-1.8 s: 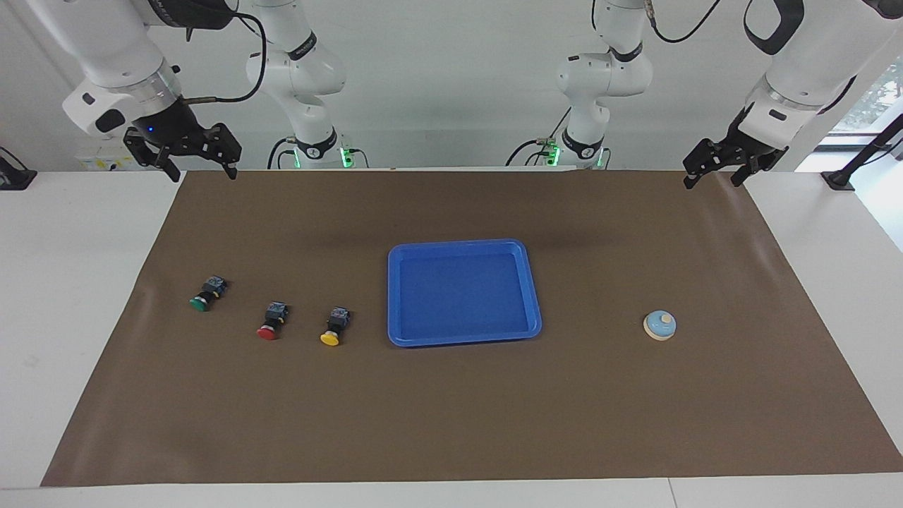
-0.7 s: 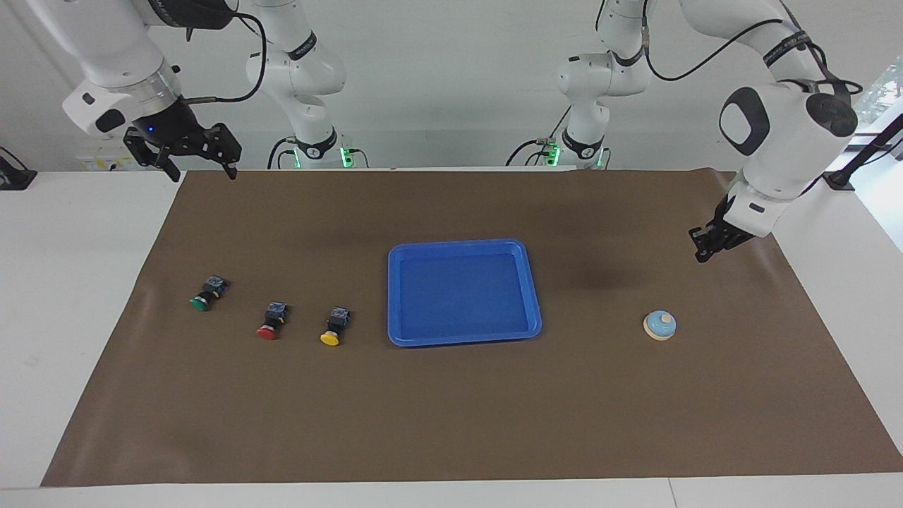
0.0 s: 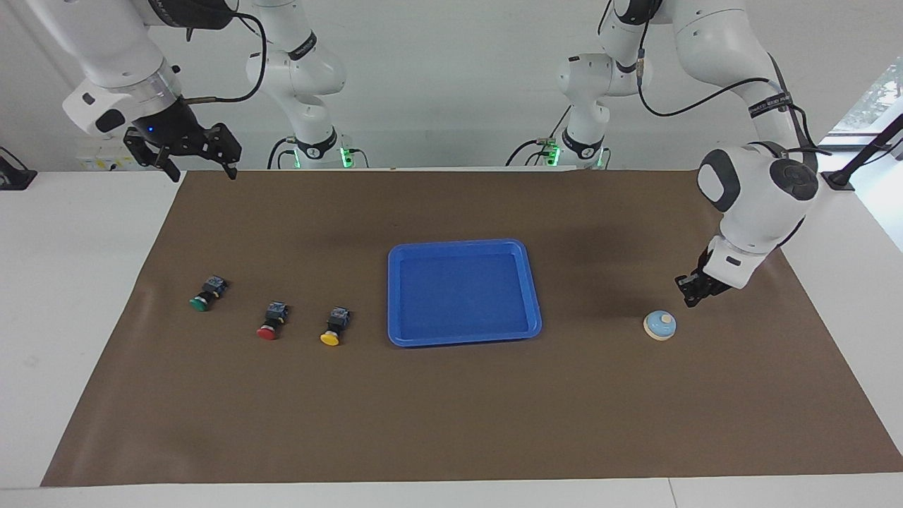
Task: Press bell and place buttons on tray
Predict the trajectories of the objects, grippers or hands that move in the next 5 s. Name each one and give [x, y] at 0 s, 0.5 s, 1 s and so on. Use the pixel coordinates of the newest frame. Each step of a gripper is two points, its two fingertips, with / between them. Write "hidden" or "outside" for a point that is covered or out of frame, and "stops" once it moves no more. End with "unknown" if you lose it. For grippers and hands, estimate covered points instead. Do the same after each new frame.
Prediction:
robot's left gripper: [692, 303]/[692, 303] [677, 313]/[677, 313] [671, 320]/[671, 320] [679, 311]/[679, 311] [714, 229]/[742, 224] [704, 193]/[746, 188] [697, 189]/[739, 184] stops
robot's right gripper: [179, 177]/[231, 175] [179, 177]/[231, 175] [179, 177]/[231, 175] [179, 177]/[231, 175] [179, 177]/[231, 175] [179, 176]/[232, 174] [183, 176]/[236, 173] [226, 211]/[275, 213] [300, 273]/[341, 280] [312, 303]/[350, 310] [315, 319]/[352, 325]

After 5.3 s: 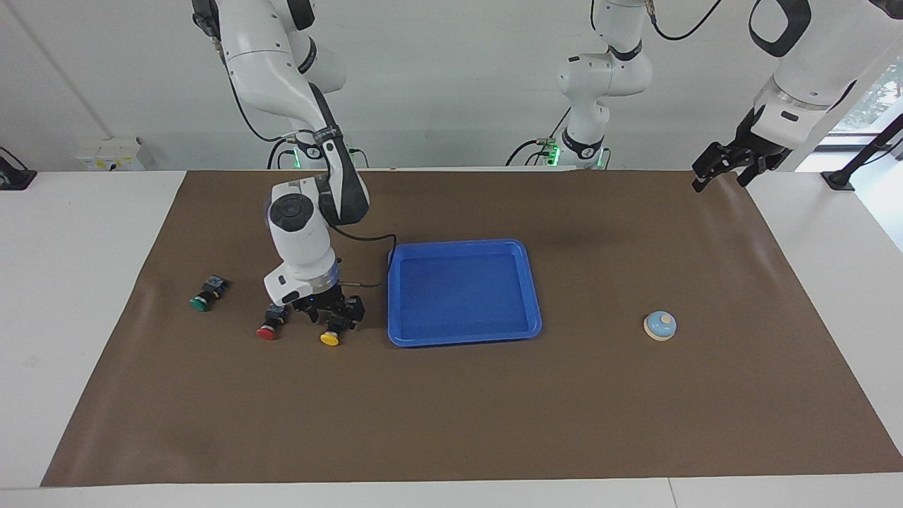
yellow push button: [334, 327] [346, 324] [357, 313] [397, 296] [415, 299] stops
robot's right gripper: [316, 320]/[352, 327] [343, 321]/[359, 324] [350, 306]/[367, 310] [393, 293]/[410, 295] [409, 296]/[425, 297] [408, 295]/[428, 296] [384, 273]/[424, 279] [286, 278]/[327, 290] [242, 298]/[281, 308] [257, 318]/[294, 324] [270, 322]/[287, 325]

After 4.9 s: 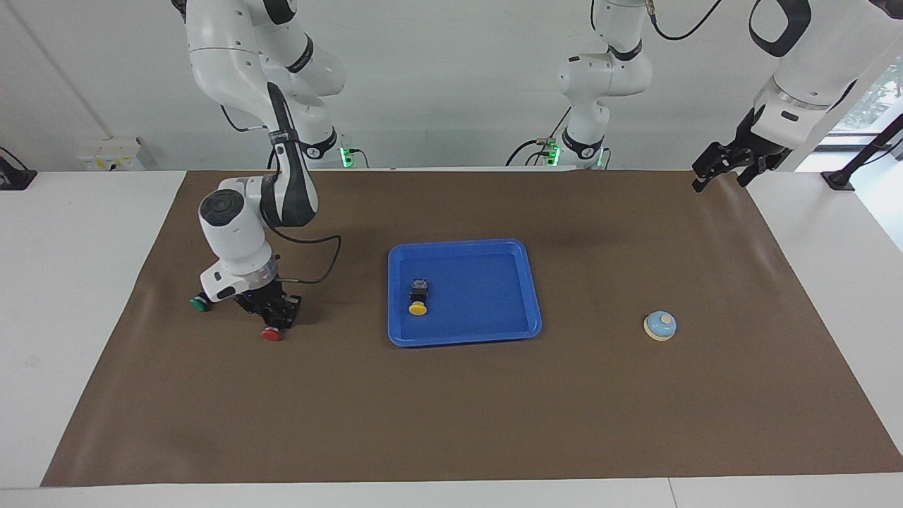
red push button: [275, 322] [274, 316] [377, 287] [453, 270] [456, 285] stops
robot's right gripper: [269, 322]/[289, 325] [269, 316]/[287, 318] [378, 285]/[397, 287] [456, 275]/[473, 275] [450, 289]/[467, 289] [439, 282]/[475, 284] [365, 271]/[406, 280] [240, 280]/[281, 292] [188, 287]/[226, 295] stops

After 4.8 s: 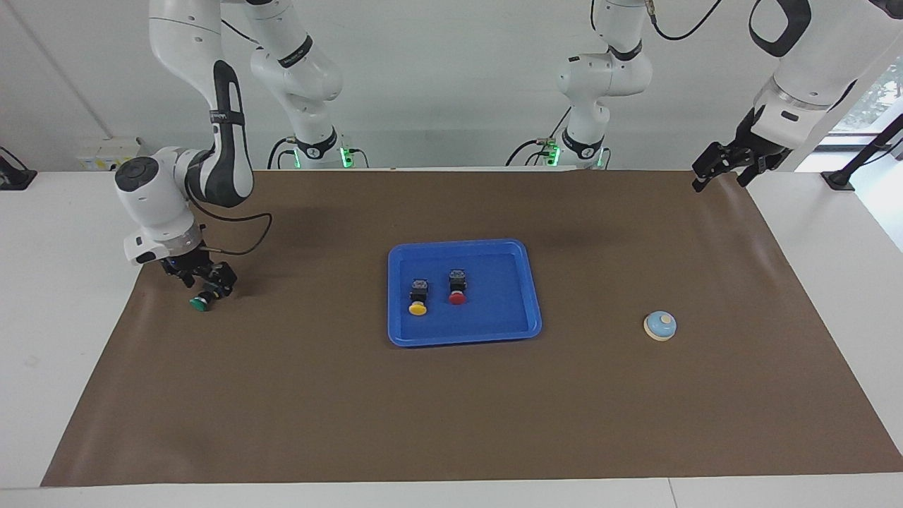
green push button: [207, 294] [207, 294] [241, 290] [316, 279] [439, 260] [492, 282] stops
robot's right gripper: [192, 285]/[227, 293] [205, 291]/[221, 294] [214, 292]/[230, 295] [315, 276]/[333, 278] [437, 254]/[455, 254] [487, 282]/[504, 282] [491, 284]/[506, 282] [479, 278]/[514, 278] [429, 263]/[473, 270] [318, 262]/[366, 268] [237, 242]/[289, 242]

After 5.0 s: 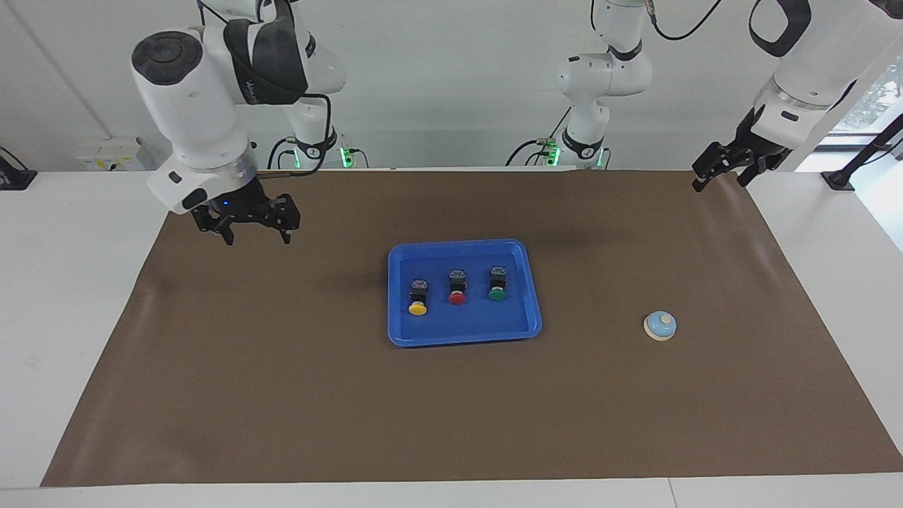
robot's left gripper: [700, 188]/[741, 182] [700, 188]/[741, 182] [700, 188]/[741, 182] [700, 188]/[741, 182] [700, 193]/[740, 188] [702, 249]/[706, 248] [683, 304]/[683, 304] [675, 310]/[676, 310] [673, 319]/[673, 319] [671, 324]/[672, 324] [701, 275]/[719, 272]
robot's right gripper: [236, 242]/[288, 241] [186, 190]/[241, 188] [180, 166]/[233, 162] [182, 181]/[233, 178] stops

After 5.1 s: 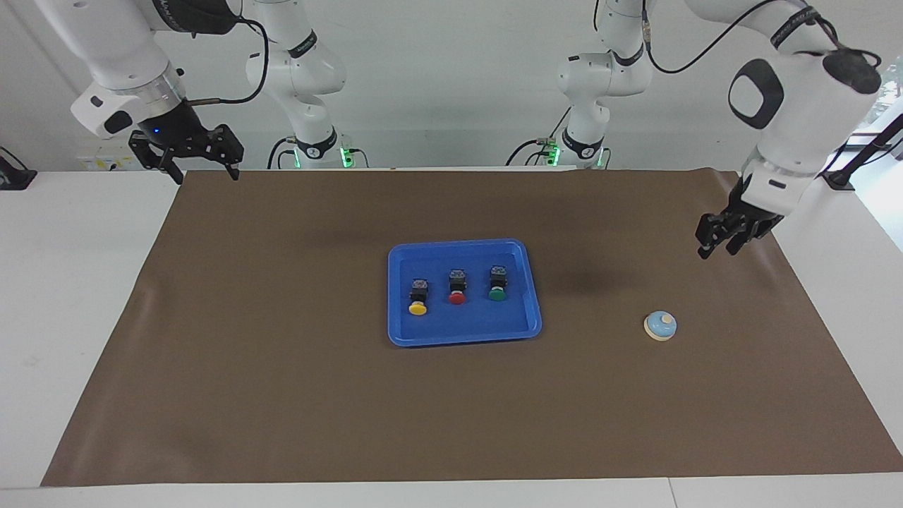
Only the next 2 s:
robot's left gripper: [705, 260]/[728, 256] [709, 196]/[752, 190] [705, 194]/[748, 188] [702, 194]/[746, 190] [695, 189]/[739, 185]

